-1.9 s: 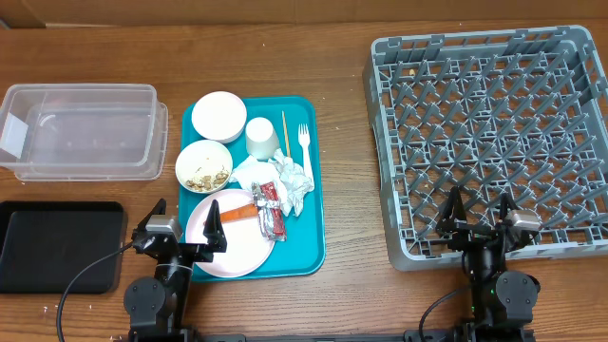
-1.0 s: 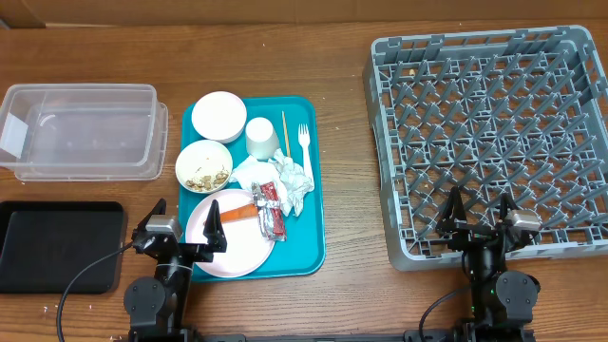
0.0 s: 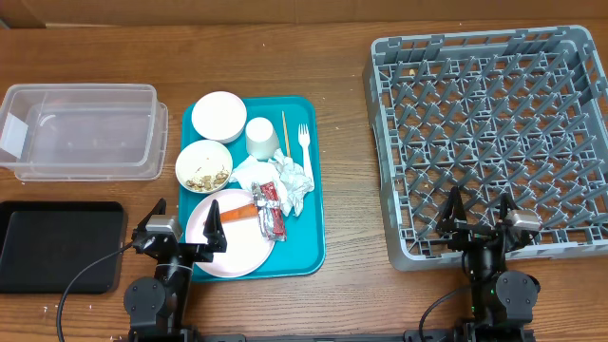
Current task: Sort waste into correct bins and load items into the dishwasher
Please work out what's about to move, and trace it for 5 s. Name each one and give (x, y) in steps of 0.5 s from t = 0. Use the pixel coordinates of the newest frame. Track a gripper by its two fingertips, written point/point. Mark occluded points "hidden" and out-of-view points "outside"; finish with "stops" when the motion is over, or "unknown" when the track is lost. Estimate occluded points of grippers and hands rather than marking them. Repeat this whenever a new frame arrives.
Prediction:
robot's left gripper: (165, 200)/(214, 201) (165, 200)/(214, 201) (205, 204)/(239, 212) (233, 213)/(254, 226) (206, 228)/(246, 242) (187, 227)/(232, 212) (195, 266)/(225, 220) (213, 273)/(230, 221) (226, 259)/(230, 213) (233, 250)/(237, 208) (231, 254)/(241, 213)

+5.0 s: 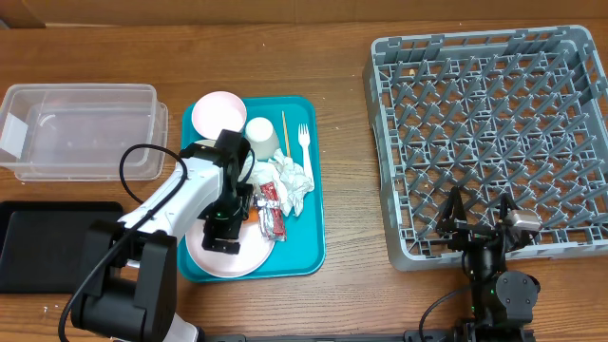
orange carrot: (232, 218) (233, 224) (233, 219) (235, 219) (235, 223) (226, 224) (211, 222) (196, 220) (107, 222) (62, 250) (57, 257)
robot's left gripper: (231, 254)/(241, 213) (231, 255)/(243, 214) (237, 251)/(247, 210) (239, 245)/(251, 204) (240, 237)/(246, 218) (241, 236)/(244, 226) (237, 245)/(239, 238) (213, 230)/(217, 223) (101, 229)/(100, 221) (61, 261)/(57, 243) (67, 262)/(64, 238)

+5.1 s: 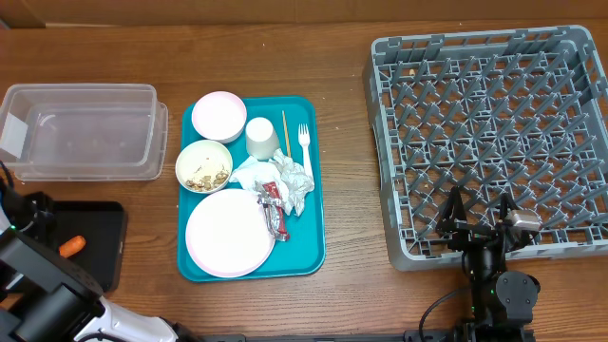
robot's left gripper: (57, 254)/(55, 229) (96, 187)/(101, 158) (220, 137)/(269, 123) (212, 145)/(260, 145) (217, 173)/(259, 178) (220, 172)/(256, 175) (211, 172)/(241, 173) (214, 172)/(236, 173) (215, 163)/(236, 161) (214, 165)/(233, 162) (215, 168)/(234, 165)

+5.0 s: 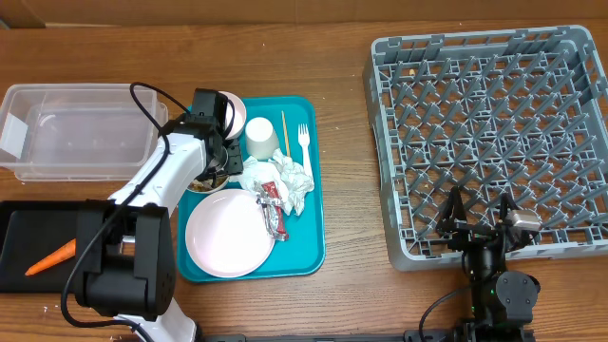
white bowl: (204, 166) (203, 167) (201, 167) (207, 159) (201, 144) (147, 165) (86, 203) (80, 222) (80, 224) (77, 204) (69, 208)
rice and peanut scraps: (206, 177) (205, 177) (203, 178) (208, 171) (201, 155) (148, 175) (87, 212) (80, 233) (80, 242) (84, 241) (85, 242)
robot's left gripper: (215, 168)/(234, 165) (221, 168)/(234, 166) (227, 165)/(228, 165) (238, 159)/(238, 159) (234, 135)/(235, 135) (156, 143)/(156, 143) (103, 186)/(104, 186) (76, 195)/(76, 195) (62, 202)/(62, 202) (58, 189)/(58, 189) (47, 192)/(46, 192)

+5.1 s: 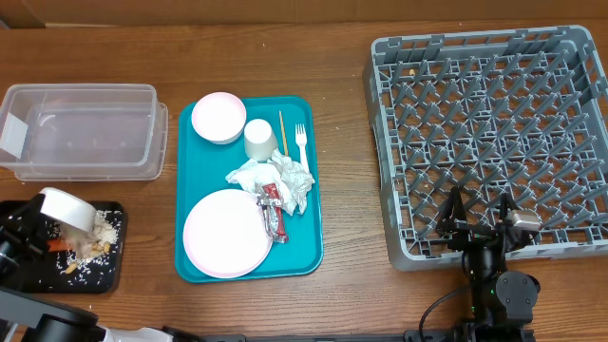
white bowl: (67, 209) (64, 207) (58, 204) (55, 201) (70, 190) (124, 169) (178, 147) (210, 138) (209, 150) (207, 161) (206, 166)
robot's left gripper: (43, 196)/(43, 196) (36, 196)/(36, 195) (31, 194)/(31, 193) (29, 191)/(28, 191) (44, 174)/(44, 174) (55, 120)/(55, 120) (213, 116)/(213, 116) (237, 136)/(237, 136) (233, 151)/(233, 151) (225, 157)/(239, 156) (220, 159)/(234, 158)

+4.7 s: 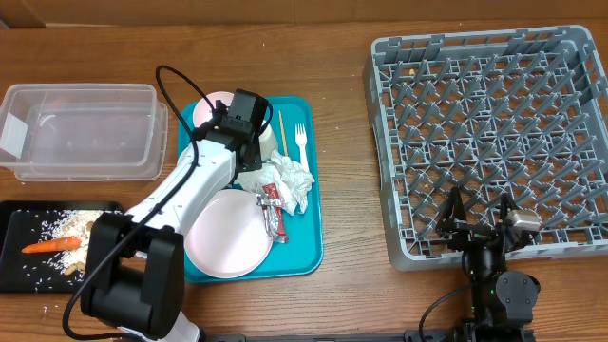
red and silver wrapper: (272, 213) (272, 213) (272, 213) (272, 213) (272, 213) (272, 213) (272, 213) (272, 213) (272, 213) (234, 188) (197, 163)
robot's left gripper: (225, 157)/(238, 156) (205, 142)/(242, 137) (219, 160)/(270, 152) (233, 165)/(282, 157) (260, 179)/(308, 177) (263, 206)/(307, 203) (253, 221)/(290, 210) (256, 222)/(287, 212) (260, 226)/(284, 218) (274, 223)/(274, 223) (278, 200)/(278, 200)

